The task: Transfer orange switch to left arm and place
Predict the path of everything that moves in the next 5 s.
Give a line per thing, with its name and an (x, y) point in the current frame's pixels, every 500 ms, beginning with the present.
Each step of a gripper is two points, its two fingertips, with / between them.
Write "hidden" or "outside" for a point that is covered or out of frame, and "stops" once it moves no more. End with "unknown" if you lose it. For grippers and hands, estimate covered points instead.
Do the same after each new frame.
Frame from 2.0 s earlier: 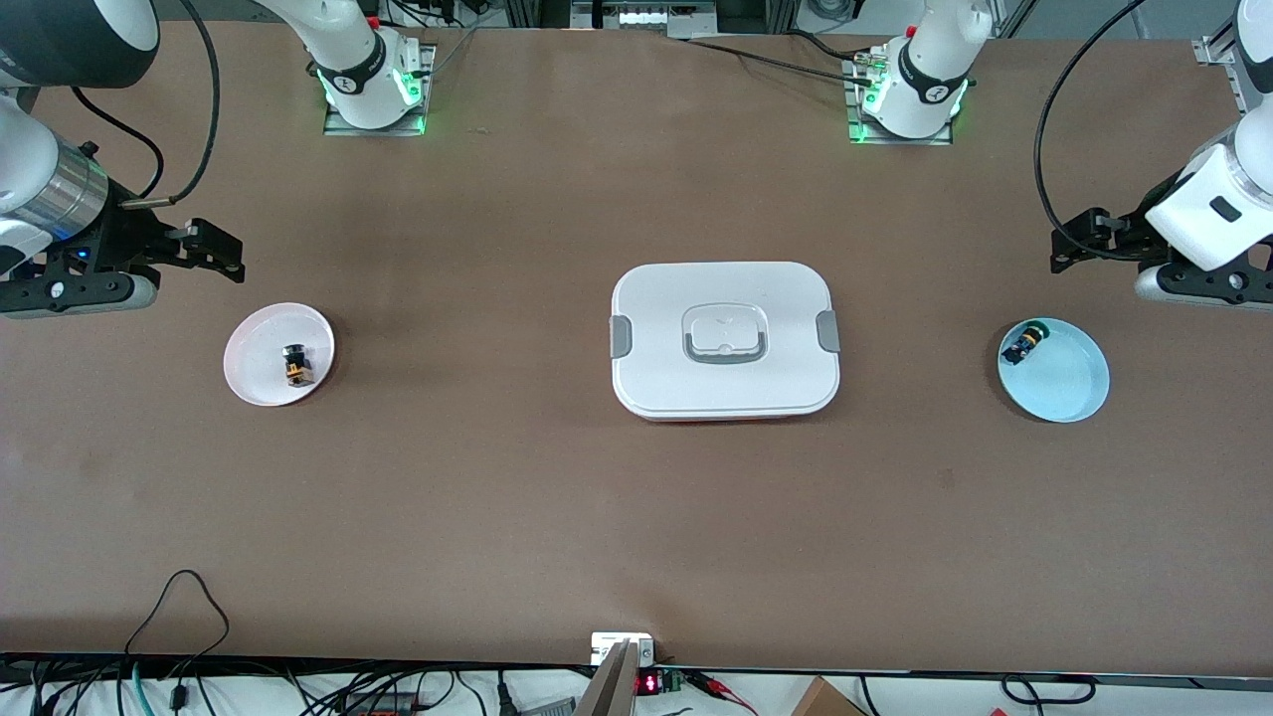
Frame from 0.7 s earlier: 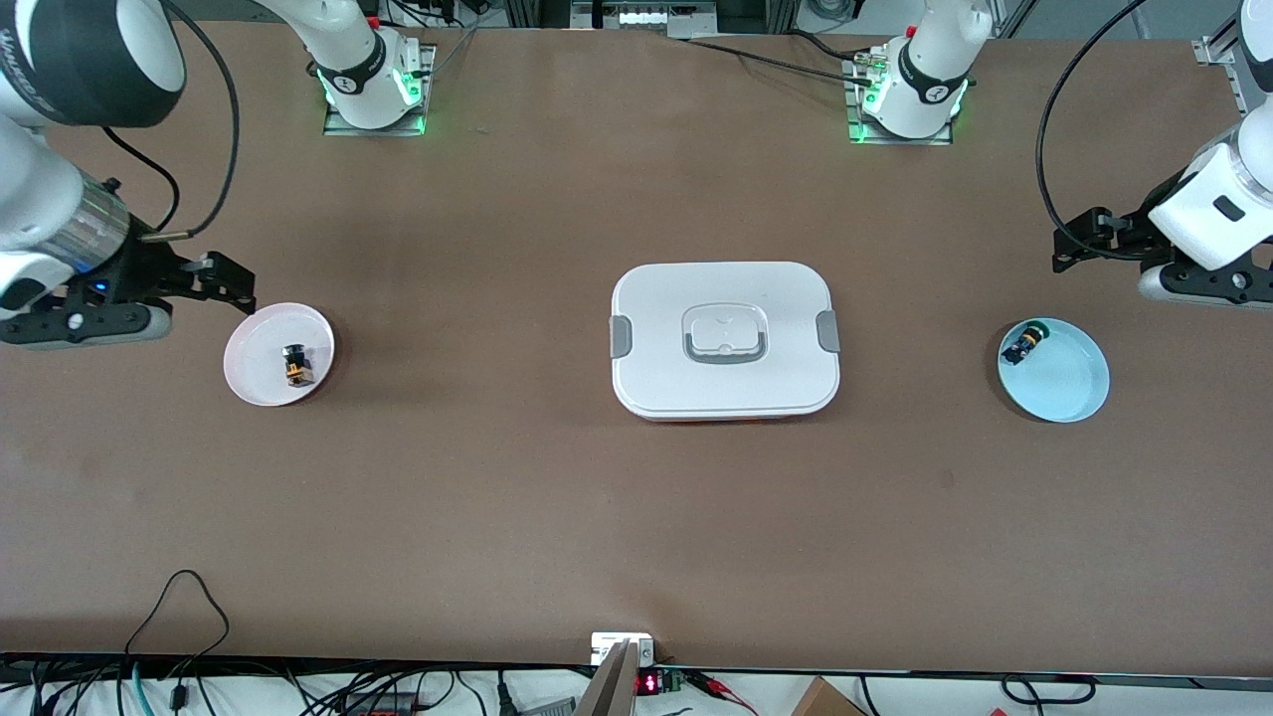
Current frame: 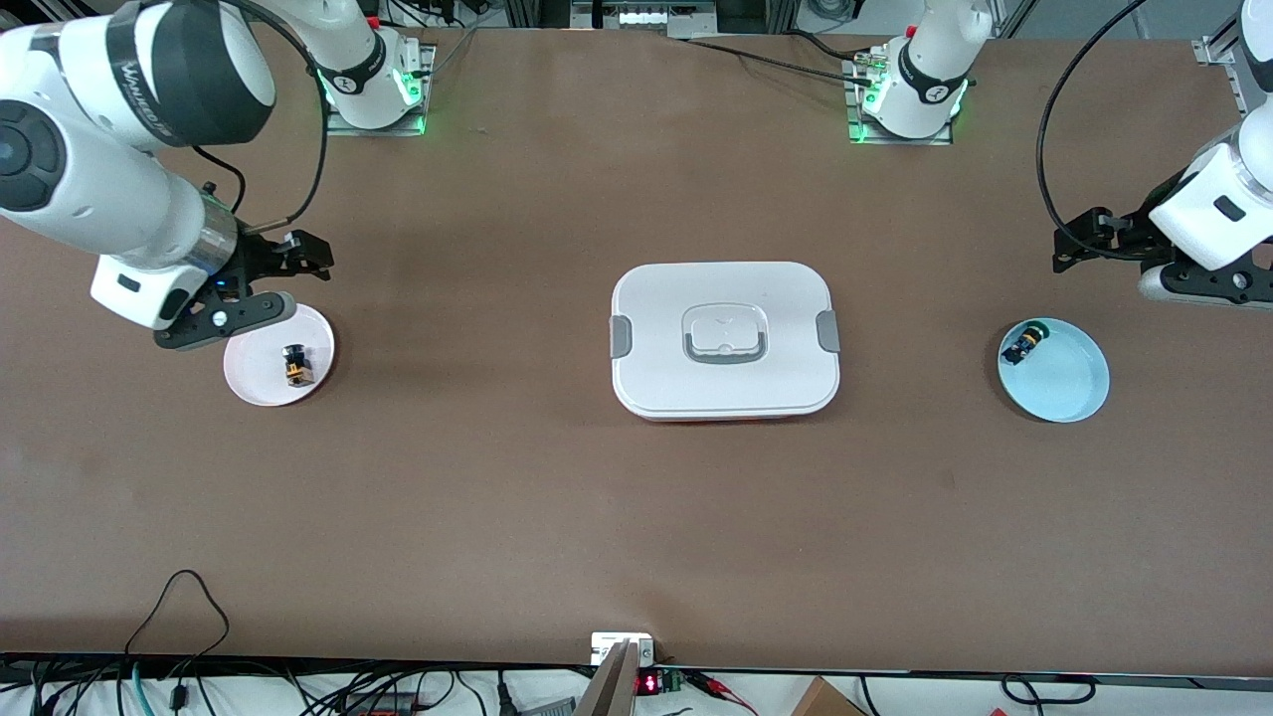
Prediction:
robot's right gripper: (256, 298)/(325, 277) (263, 309)/(326, 279) (257, 345)/(306, 303) (266, 370)/(288, 317) (283, 397)/(285, 344) (285, 399)/(278, 348) (293, 389)/(284, 341) (302, 388)/(292, 340) stops

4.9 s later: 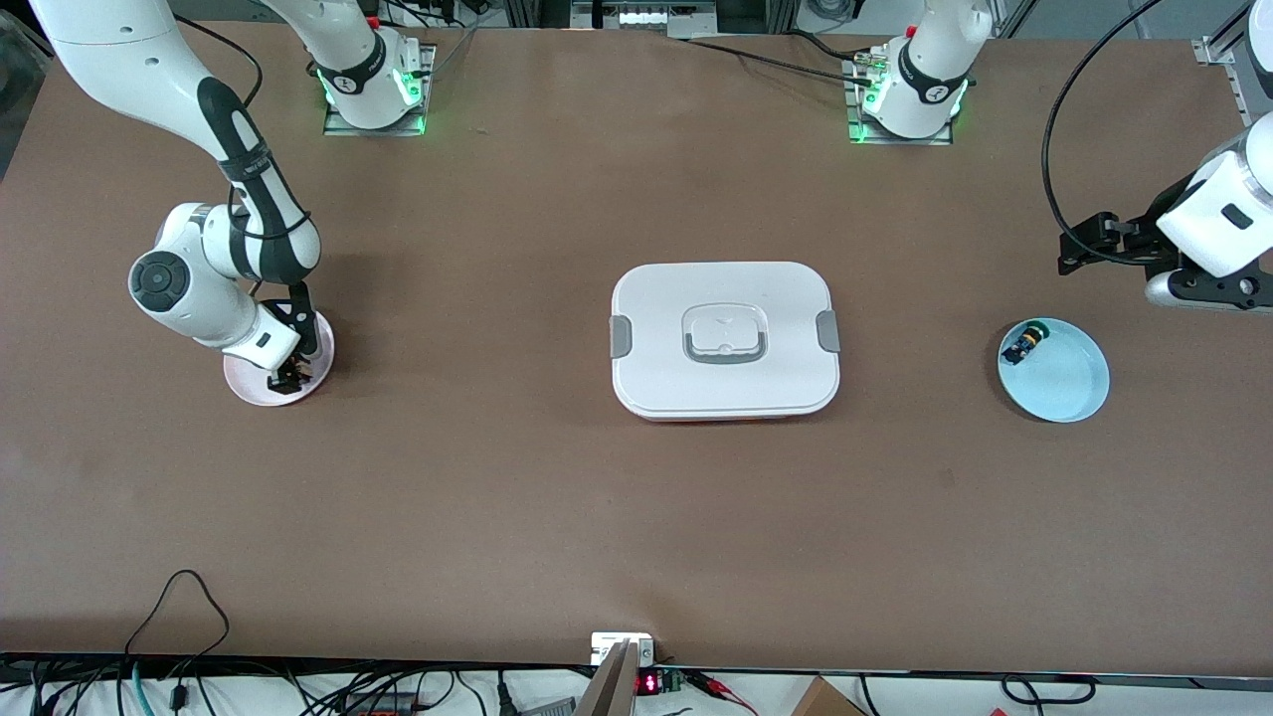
orange and black switch: (296, 364) (300, 364) (306, 362) (423, 324) (561, 272) (702, 227) (776, 221) (802, 235) stops
robot's left gripper: (1063, 267)/(1142, 274) (1066, 268)/(1145, 274) (1067, 268)/(1146, 274) (1077, 271)/(1154, 275) (1077, 273)/(1154, 277) (1046, 264)/(1114, 272) (1016, 230)/(1037, 240) (911, 225)/(925, 230) (818, 213)/(831, 225) (799, 222)/(812, 236) (790, 239)/(797, 251)
robot's right gripper: (304, 383)/(298, 348) (310, 384)/(305, 349) (315, 379)/(308, 340) (425, 351)/(417, 307) (589, 294)/(577, 242) (721, 255)/(711, 194) (824, 240)/(825, 176) (819, 270)/(821, 207) stops

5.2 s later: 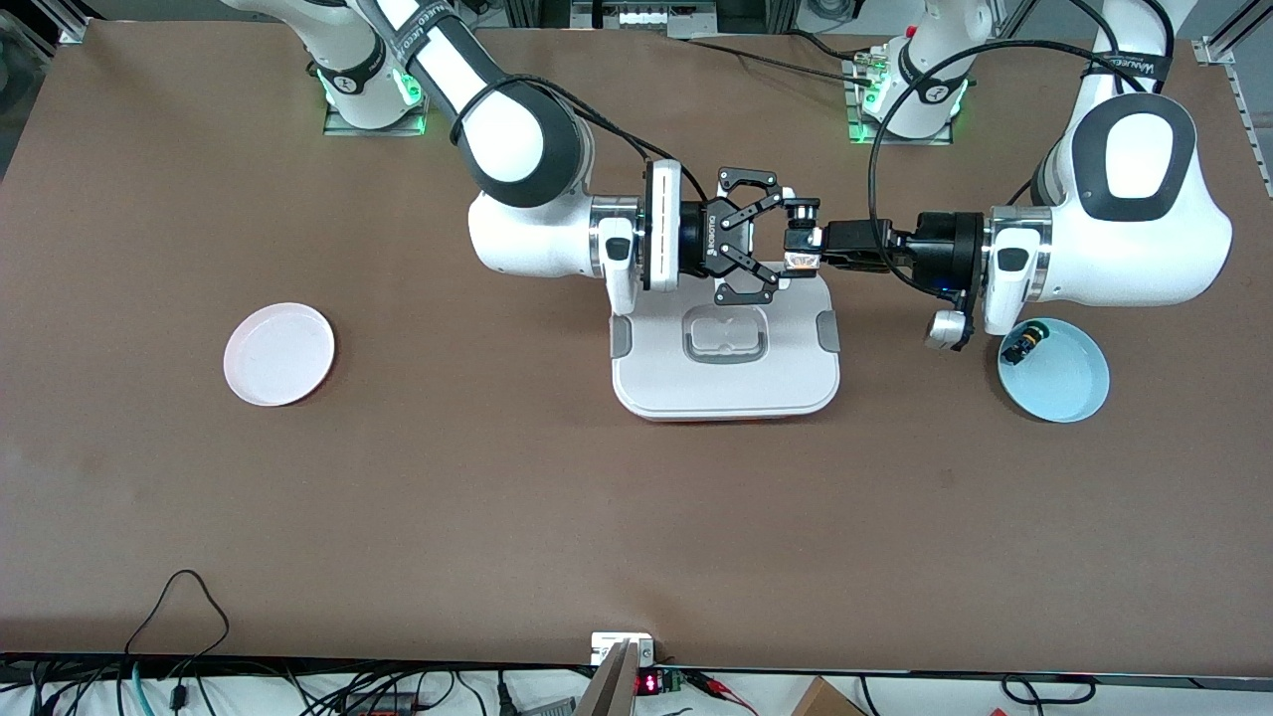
orange and black switch: (802, 235) (804, 235) (809, 237) (814, 241) (870, 272) (947, 304) hidden hidden hidden (1056, 376) (1056, 376)
robot's left gripper: (789, 240)/(795, 250) (795, 241)/(798, 248) (798, 243)/(801, 250) (804, 243)/(807, 250) (849, 273)/(861, 280) (941, 303)/(960, 315) (1022, 329)/(1039, 346) (1060, 360)/(1069, 379) (1058, 363)/(1064, 382) (1055, 359)/(1064, 394) (1061, 319)/(1087, 372)
robot's right gripper: (820, 270)/(822, 207) (822, 269)/(824, 206) (817, 279)/(821, 208) (780, 316)/(786, 228) (632, 330)/(613, 242) (490, 306)/(456, 228) (357, 285)/(331, 206) (254, 286)/(253, 205) (183, 273)/(207, 194) (138, 302)/(188, 228) (133, 295)/(205, 234)

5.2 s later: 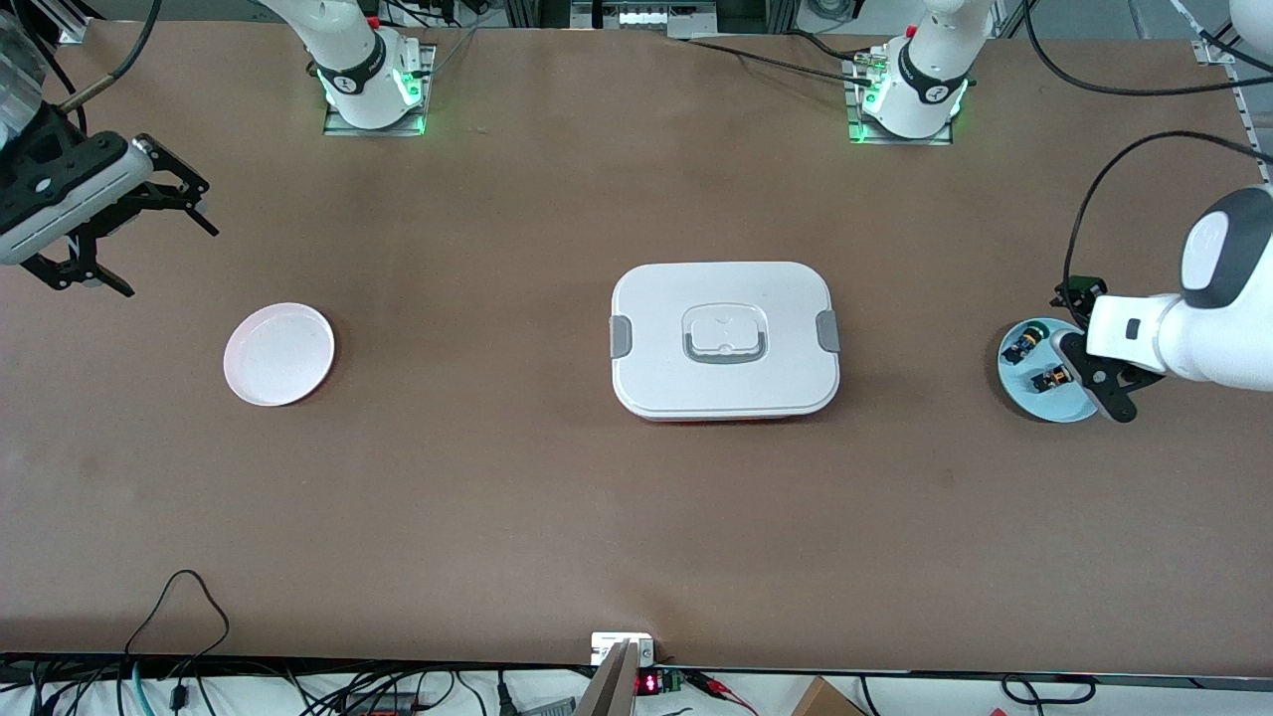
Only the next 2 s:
robot's left gripper: (1058, 301)/(1095, 350) (1062, 267)/(1124, 303) (1069, 272)/(1147, 279) (1058, 262)/(1135, 266) (1053, 257)/(1129, 261)
robot's right gripper: (139, 293)/(215, 238) (158, 255)/(237, 234) (145, 249)/(226, 238) stops

